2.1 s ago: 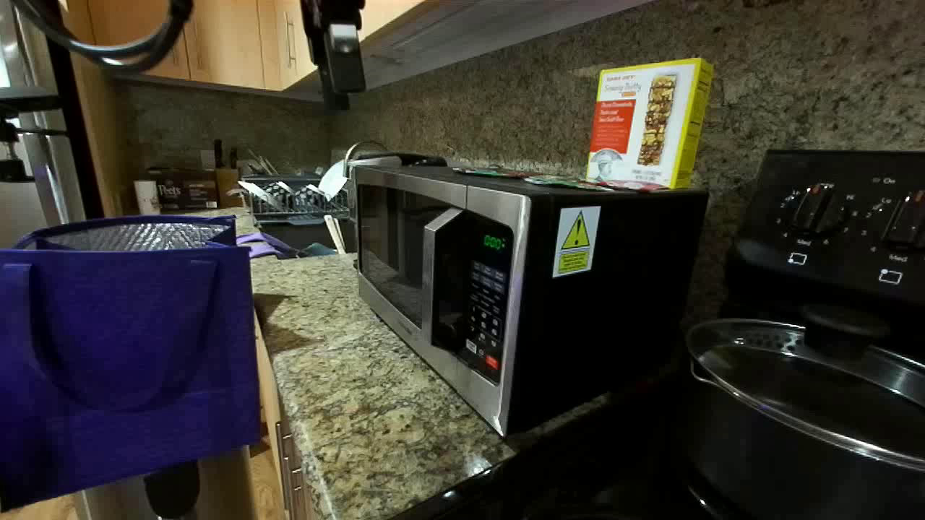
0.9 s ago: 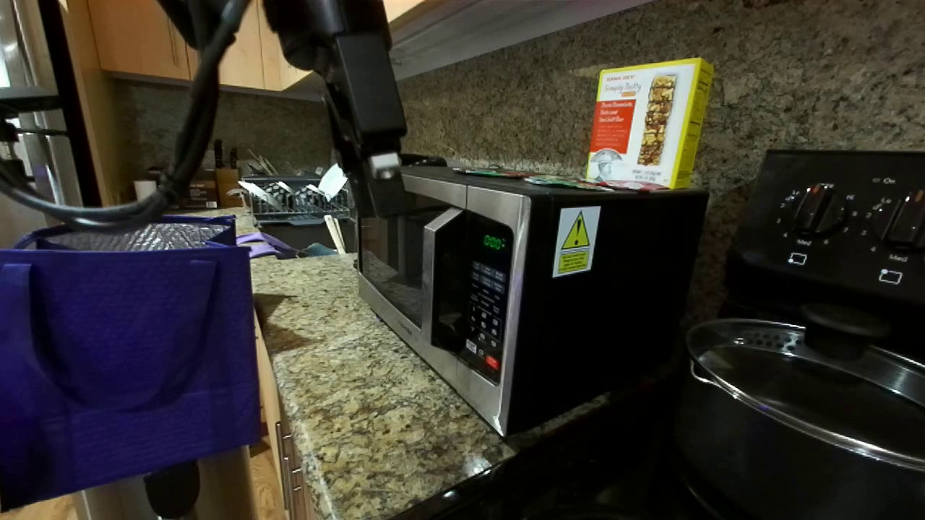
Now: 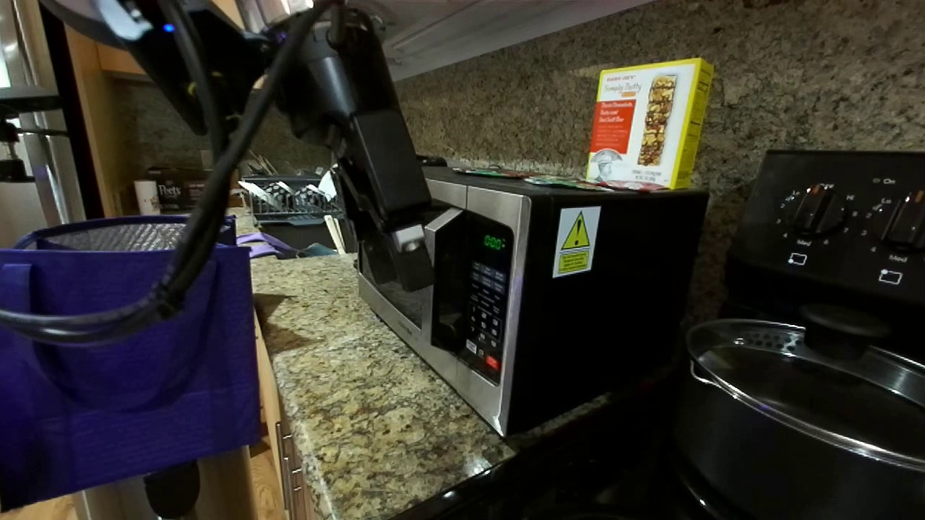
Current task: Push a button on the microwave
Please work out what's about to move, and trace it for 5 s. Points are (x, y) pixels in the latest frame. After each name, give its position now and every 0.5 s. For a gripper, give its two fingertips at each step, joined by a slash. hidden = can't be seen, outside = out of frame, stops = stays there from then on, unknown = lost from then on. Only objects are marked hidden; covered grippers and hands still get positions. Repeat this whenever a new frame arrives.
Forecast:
gripper: (419, 287)/(390, 282) (433, 323)/(399, 311) (416, 351)/(404, 342) (392, 335)/(390, 334) (429, 404)/(427, 400) (417, 406)/(415, 403) (416, 403)/(413, 399) (382, 377)/(379, 374) (429, 390)/(426, 388) (455, 383)/(451, 381) (460, 379)/(456, 378)

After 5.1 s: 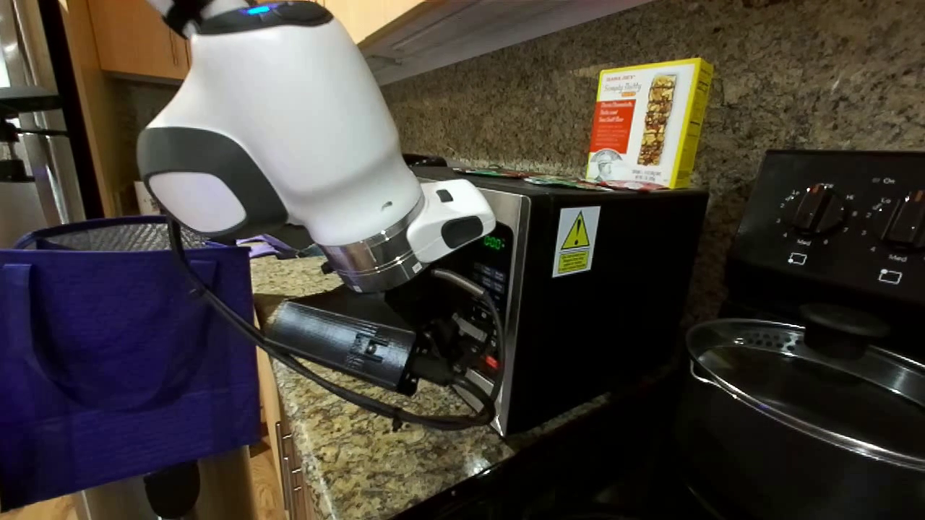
gripper: (458, 377)/(454, 376) (446, 357)/(442, 356) (445, 346)/(441, 346) (464, 322)/(461, 323) (476, 415)/(473, 415) (441, 450)/(438, 449) (461, 392)/(458, 392) (465, 370)/(462, 370) (465, 364)/(462, 364) (465, 350)/(462, 350) (463, 343)/(460, 343)

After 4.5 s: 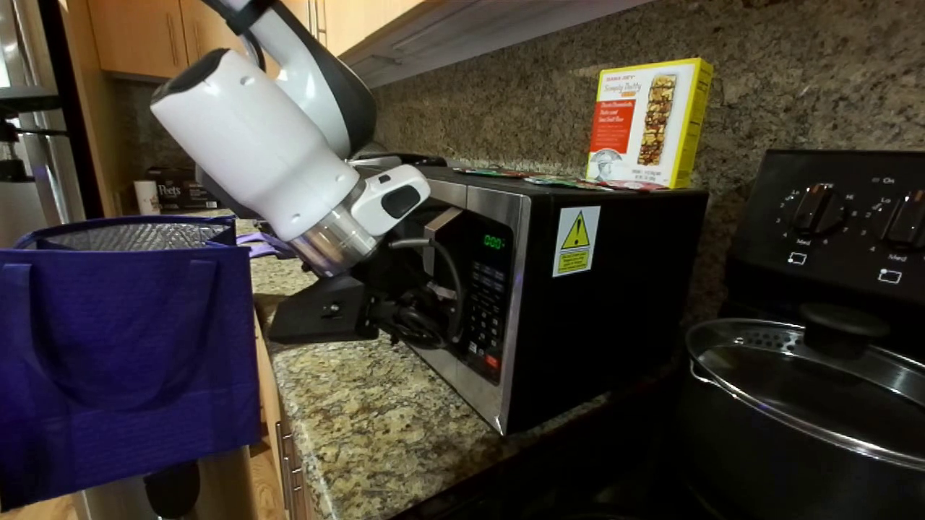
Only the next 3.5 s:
gripper: (464, 349)/(461, 349) (463, 342)/(460, 343) (468, 322)/(465, 323) (450, 359)/(447, 359) (409, 434)/(406, 433) (364, 414)/(362, 412) (355, 413)/(352, 411) (313, 276)/(311, 275)

